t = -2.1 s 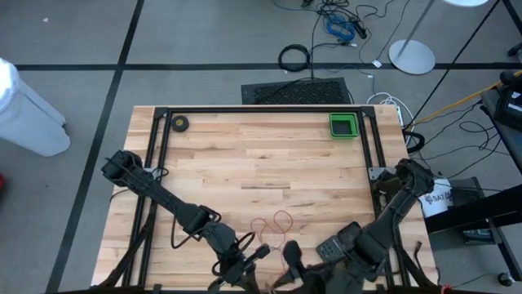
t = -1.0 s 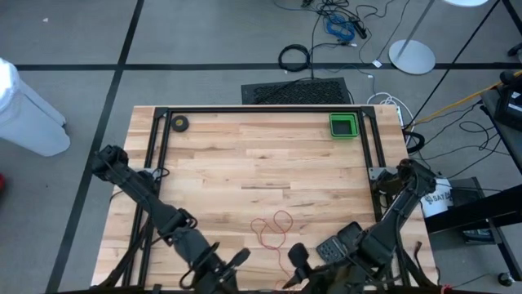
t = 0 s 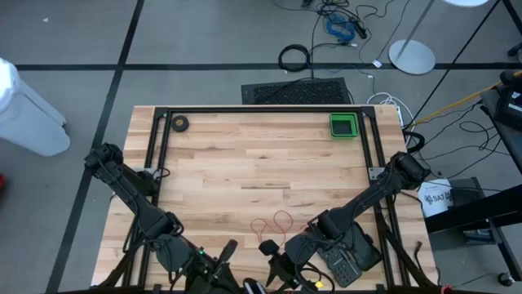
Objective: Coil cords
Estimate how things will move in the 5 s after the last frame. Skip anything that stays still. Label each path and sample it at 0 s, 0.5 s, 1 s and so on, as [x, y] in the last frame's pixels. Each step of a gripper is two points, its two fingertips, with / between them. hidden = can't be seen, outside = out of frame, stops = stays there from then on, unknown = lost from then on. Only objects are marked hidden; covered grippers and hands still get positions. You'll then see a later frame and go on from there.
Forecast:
wire spool: [254, 288] [256, 285] [257, 282] [258, 279] [259, 276] [259, 273] [260, 257] [263, 196] [266, 137] [261, 127] [254, 133]
thin red wire: [273, 244] [273, 244] [274, 245] [274, 245] [274, 246] [274, 246] [274, 244] [277, 231] [274, 210] [272, 204] [274, 204]
robot's left gripper: outside [244, 290]/[244, 291] [246, 285]/[246, 285] [247, 284]/[247, 284] [248, 280]/[248, 280] [250, 275]/[250, 275] [251, 270]/[251, 271] [260, 198]/[260, 198] [261, 134]/[261, 135] [257, 131]/[257, 131] [249, 134]/[249, 134]
robot's right gripper: outside/[267, 288] [272, 284]/[267, 276] [270, 289]/[265, 282] [270, 288]/[266, 283] [265, 284]/[263, 281] [262, 279]/[262, 279] [263, 246]/[263, 246] [276, 196]/[276, 196] [278, 131]/[278, 131] [275, 125]/[275, 125] [277, 143]/[277, 143]

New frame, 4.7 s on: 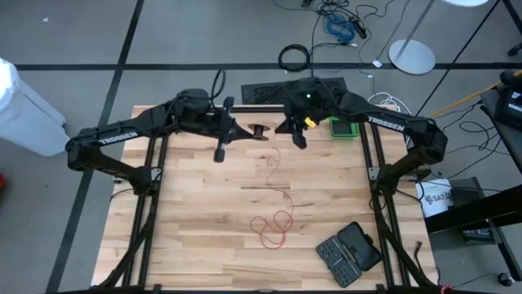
wire spool: [259, 132] [251, 133] [256, 130] [264, 129] [268, 130] [272, 134] [276, 140] [280, 145] [281, 146] stops
robot's left gripper: [253, 137]/[253, 137] [247, 137]/[247, 137] [252, 135]/[252, 136] [260, 136]/[260, 137] [266, 134]/[266, 134] [269, 140]/[269, 140] [273, 146]/[273, 147] [275, 150]/[275, 150] [277, 153]/[277, 153] [278, 153]/[278, 153] [274, 151]/[275, 158]
robot's right gripper: [275, 133]/[275, 133] [276, 145]/[276, 145] [275, 154]/[275, 154] [271, 157]/[271, 157] [271, 165]/[271, 165] [276, 178]/[275, 173] [293, 158]/[293, 149] [287, 152]/[287, 143] [287, 151]/[286, 145] [286, 147]/[286, 147] [288, 142]/[288, 142]

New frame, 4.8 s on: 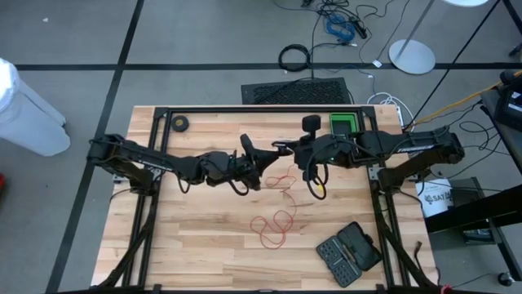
wire spool: [283, 149] [287, 145] [290, 142] stops
robot's left gripper: [278, 154]/[278, 157] [262, 141]/[266, 149] [271, 151]/[276, 158] [291, 174]/[294, 182] [288, 167]/[293, 177] [290, 162]/[294, 172] [291, 161]/[296, 170] [294, 163]/[297, 170] [296, 164]/[299, 171] [297, 165]/[298, 168] [298, 168]/[298, 169]
robot's right gripper: [287, 144]/[287, 144] [289, 138]/[289, 138] [299, 134]/[299, 134] [299, 137]/[299, 137] stops

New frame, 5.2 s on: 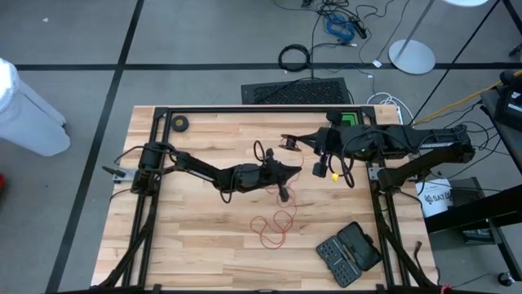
wire spool: [290, 143] [280, 140] [281, 137] [284, 140] [285, 146] [286, 152] [289, 157] [290, 156] [285, 154] [276, 146] [273, 137]
robot's left gripper: [301, 169]/[301, 169] [311, 164]/[311, 164] [308, 164]/[308, 164] [307, 165]/[307, 165] [290, 163]/[290, 163] [265, 151]/[265, 151] [262, 150]/[262, 150] [263, 158]/[263, 158] [280, 167]/[280, 167] [285, 157]/[285, 157] [287, 151]/[287, 151]
robot's right gripper: [298, 138]/[298, 138] [287, 135]/[287, 135] [288, 134]/[288, 134] [291, 136]/[291, 136] [291, 142]/[291, 142] [291, 145]/[291, 145] [296, 154]/[296, 154] [296, 151]/[296, 151] [293, 147]/[293, 147] [284, 136]/[284, 136] [279, 130]/[279, 130]

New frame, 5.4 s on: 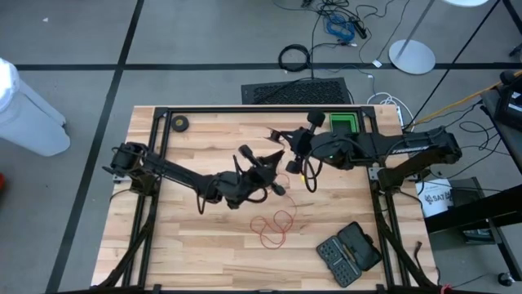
wire spool: [275, 136] [278, 141] [281, 149] [284, 155] [288, 162] [290, 165] [293, 167] stops
thin red wire: [276, 205] [275, 206] [274, 208] [274, 209] [274, 215] stops
robot's left gripper: [283, 151]/[283, 151] [276, 151]/[276, 151] [275, 155]/[275, 155] [271, 156]/[271, 156] [269, 165]/[272, 169] [270, 184]/[273, 189] [271, 190]/[274, 196] [272, 192]/[276, 200] [273, 189]/[277, 200] [277, 191]/[281, 202] [277, 191]/[281, 202]
robot's right gripper: [281, 132]/[281, 132] [284, 137]/[284, 137] [288, 146]/[288, 146] [290, 151]/[290, 151] [293, 156]/[293, 156] [297, 154]/[297, 154] [298, 161]/[298, 161] stops

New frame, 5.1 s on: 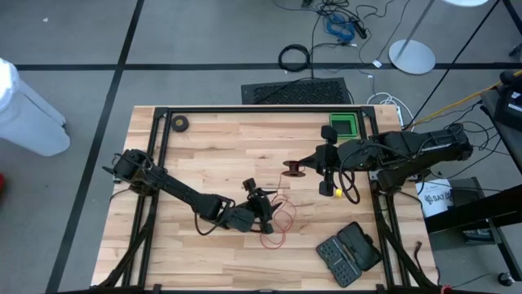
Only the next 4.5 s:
wire spool: [294, 168] [294, 168] [292, 170] [290, 169] [288, 167] [285, 166] [286, 147] [286, 136] stops
thin red wire: [277, 218] [277, 218] [278, 218] [278, 216] [279, 215] [279, 213] [278, 208] stops
robot's left gripper: [278, 191]/[281, 202] [279, 193]/[282, 201] [280, 197]/[280, 197] [280, 184]/[280, 184] [287, 174]/[287, 175] [287, 166]/[287, 166] [290, 152]/[290, 152] [295, 160]/[295, 161] [297, 150]/[297, 150] [296, 159]/[296, 159]
robot's right gripper: [299, 162]/[299, 162] [299, 162]/[299, 162] [297, 164]/[297, 164] [294, 164]/[294, 164] [293, 160]/[293, 160] [292, 159]/[292, 159] [295, 140]/[295, 140] [293, 132]/[293, 132] stops

